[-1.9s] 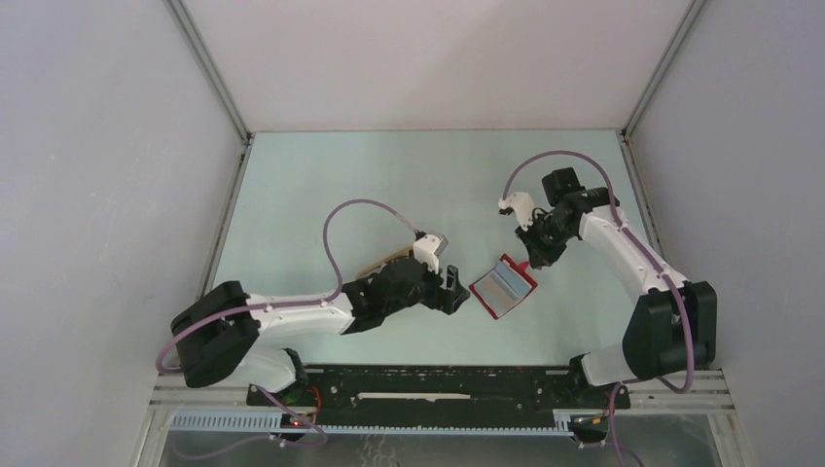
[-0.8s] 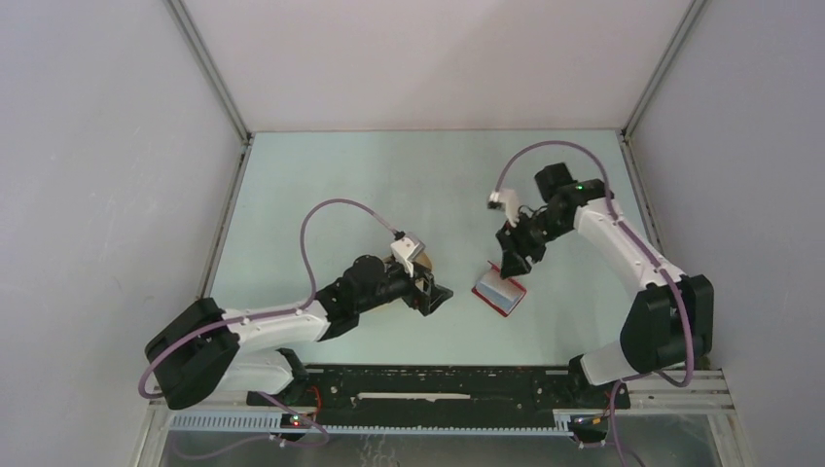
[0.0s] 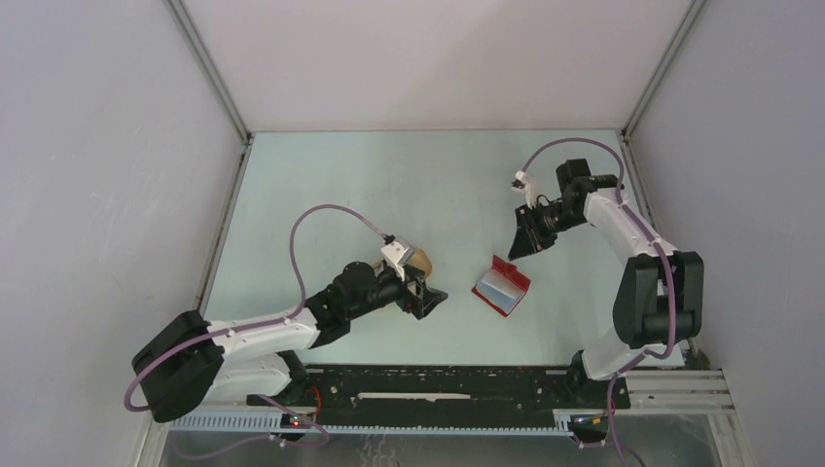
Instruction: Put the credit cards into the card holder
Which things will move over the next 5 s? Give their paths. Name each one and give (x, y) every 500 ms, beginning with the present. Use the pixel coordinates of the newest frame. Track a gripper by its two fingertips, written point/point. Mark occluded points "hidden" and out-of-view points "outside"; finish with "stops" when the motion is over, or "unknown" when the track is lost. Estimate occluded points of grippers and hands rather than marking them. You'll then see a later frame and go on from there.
red card holder: (501, 286) (498, 293) (498, 293) (493, 303) (486, 312) (490, 305) (489, 307) (485, 310) (482, 314) stops
robot's left gripper: (426, 274)/(446, 293) (424, 276)/(444, 295) (437, 292)/(456, 310) (451, 289)/(469, 297) (450, 289)/(470, 296) (456, 289)/(476, 298) (466, 300)/(475, 305) (474, 303)/(476, 304) (469, 305)/(471, 309) stops
robot's right gripper: (511, 257)/(513, 256) (500, 287)/(501, 286) (501, 287)/(513, 278) (494, 300)/(505, 291) (493, 304)/(493, 304) (494, 298)/(494, 298) (492, 301)/(492, 301) (486, 308)/(489, 293) (488, 306)/(492, 292) (485, 311)/(486, 304) (481, 315)/(482, 309)

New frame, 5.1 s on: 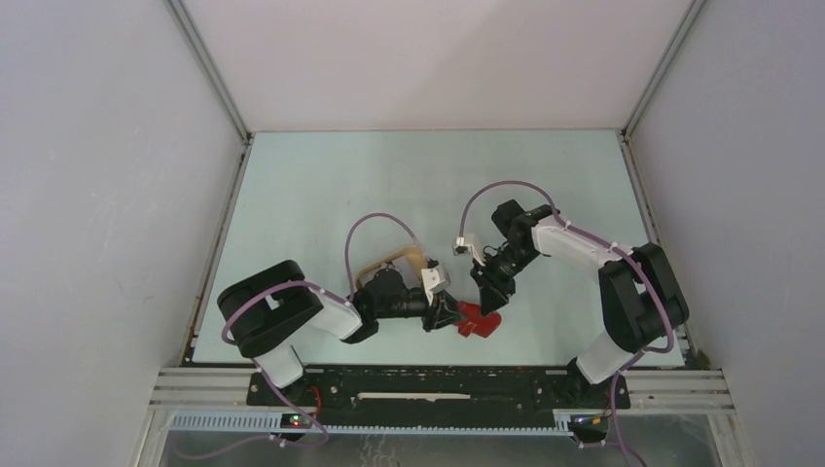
red card holder: (478, 319) (473, 322) (483, 298) (514, 268) (515, 274) (510, 280) (505, 286) stops
robot's left gripper: (466, 309)/(467, 314) (464, 305)/(467, 314) (447, 275)/(456, 293) (429, 273)/(441, 291) (424, 274)/(436, 291) (439, 278)/(450, 292) (495, 265)/(502, 270) stops
robot's right gripper: (480, 315)/(481, 309) (477, 316)/(477, 312) (481, 298)/(482, 295) (529, 251)/(529, 249) (500, 303)/(506, 288) (509, 261)/(520, 245) (533, 242)/(541, 241) (525, 254)/(528, 254) (525, 258)/(527, 258) stops

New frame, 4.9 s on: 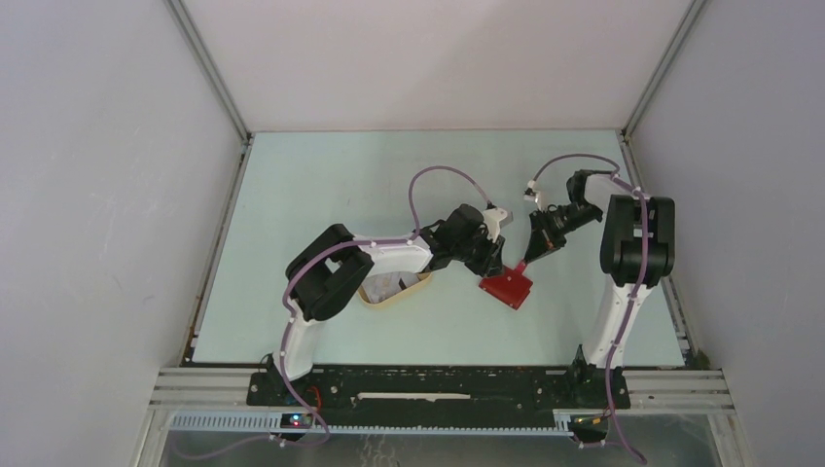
robot's left gripper: (499, 269)/(503, 273) (492, 267)/(498, 271) (485, 266)/(493, 269) (485, 269)/(491, 271) (478, 275)/(485, 277) (480, 270)/(486, 272) (480, 277)/(484, 277) (482, 279)/(484, 279) stops
robot's right gripper: (525, 261)/(525, 261) (517, 267)/(517, 267) (512, 274)/(512, 274) (509, 276)/(509, 276) (508, 274)/(508, 274) (506, 277)/(506, 277) (507, 276)/(507, 276) (507, 270)/(507, 270) (503, 282)/(503, 282) (503, 288)/(503, 288) (502, 293)/(502, 293)

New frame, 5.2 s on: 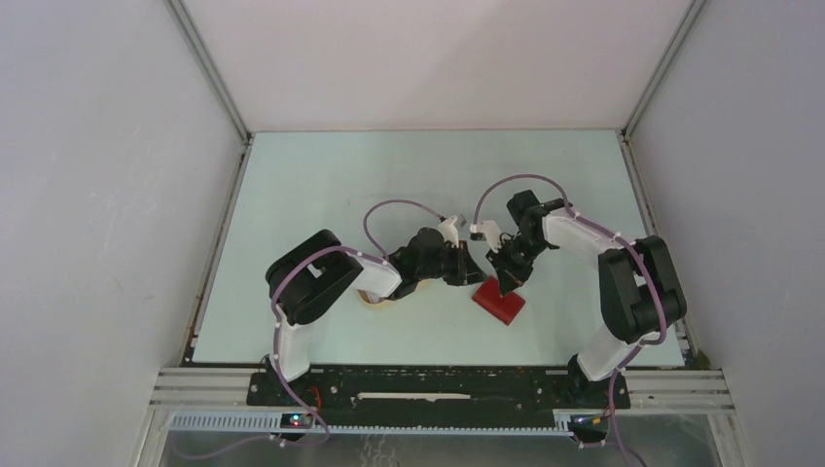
robot's left gripper: (487, 278)/(487, 278) (486, 279)/(486, 279) (485, 280)/(485, 280) (484, 280)/(485, 280) (474, 270)/(479, 272) (424, 246)/(451, 263) (375, 263)/(404, 275) (356, 244)/(384, 249) (328, 218)/(358, 226) (322, 228)/(353, 239) (323, 230)/(354, 242)
robot's right gripper: (501, 294)/(501, 294) (500, 296)/(500, 296) (500, 297)/(500, 297) (499, 299)/(499, 298) (507, 277)/(514, 265) (504, 267)/(516, 246) (491, 292)/(504, 274) (519, 233)/(544, 212) (535, 202)/(564, 187) stops

